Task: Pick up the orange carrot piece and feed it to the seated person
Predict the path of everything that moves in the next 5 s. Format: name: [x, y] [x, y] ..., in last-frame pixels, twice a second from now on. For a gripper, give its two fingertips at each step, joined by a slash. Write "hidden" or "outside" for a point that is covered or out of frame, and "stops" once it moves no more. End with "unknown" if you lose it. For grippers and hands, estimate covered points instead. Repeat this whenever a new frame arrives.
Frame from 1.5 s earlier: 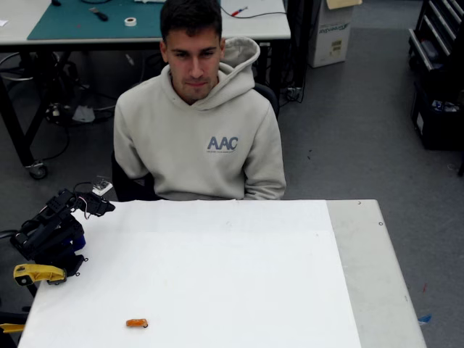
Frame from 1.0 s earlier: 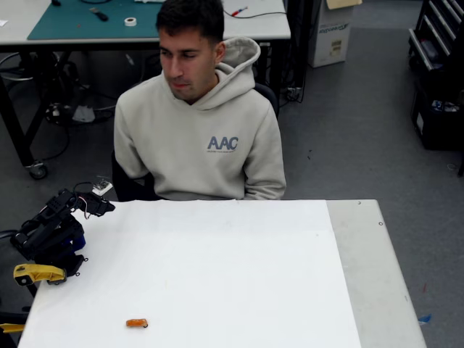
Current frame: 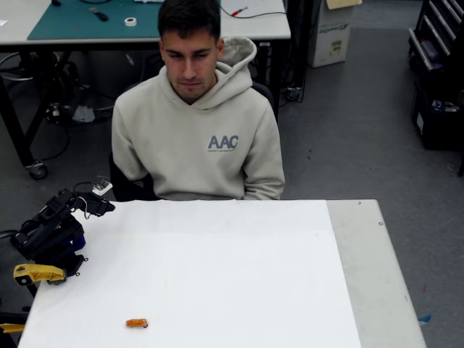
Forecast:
gripper: [117, 209]/[117, 209] [116, 208]/[116, 208] [117, 208]/[117, 208] [116, 208]/[116, 208] [117, 209]/[117, 209] [131, 199]/[131, 199] [168, 216]/[168, 216] [165, 242]/[165, 242] [145, 275]/[145, 275] [143, 290]/[143, 290] [137, 313]/[137, 313]

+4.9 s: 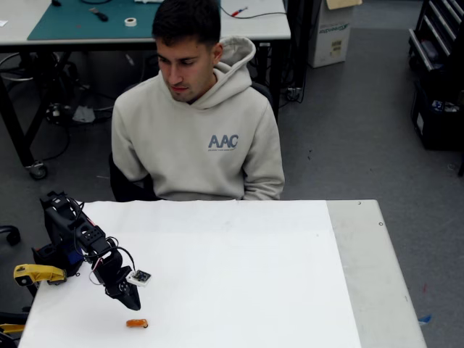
gripper: [139, 311]/[139, 311] [134, 317]/[134, 317] [136, 317]/[136, 317] [134, 319]/[127, 320] [133, 320]/[123, 321] [133, 320]/[123, 322] [132, 325]/[122, 326] [132, 326]/[121, 327] [133, 325]/[123, 326] [136, 328]/[126, 329] [135, 329]/[129, 330]

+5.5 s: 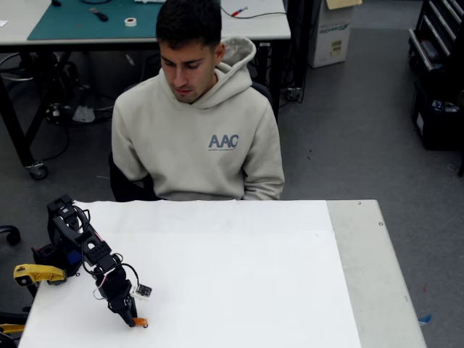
orange carrot piece: [137, 322] [156, 299] [182, 245] [183, 202] [178, 179] [179, 139] [188, 121] [189, 110] [185, 106] [184, 103] [185, 101]
gripper: [136, 329]/[132, 329] [154, 306]/[150, 308] [181, 251]/[179, 255] [185, 200]/[183, 205] [180, 179]/[179, 183] [178, 132]/[180, 136] [189, 118]/[191, 122] [186, 107]/[188, 111] [184, 105]/[186, 109] [184, 104]/[189, 110] [191, 110]/[199, 122]

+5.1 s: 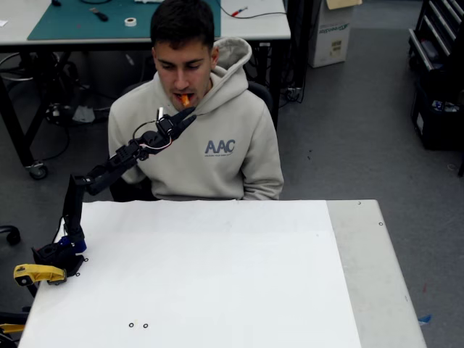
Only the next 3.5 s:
gripper: [192, 112]/[200, 123] [200, 125]/[200, 126] [191, 159]/[191, 159] [153, 167]/[153, 167] [126, 157]/[126, 157] [124, 164]/[124, 164] [128, 193]/[128, 193] [120, 215]/[120, 215]

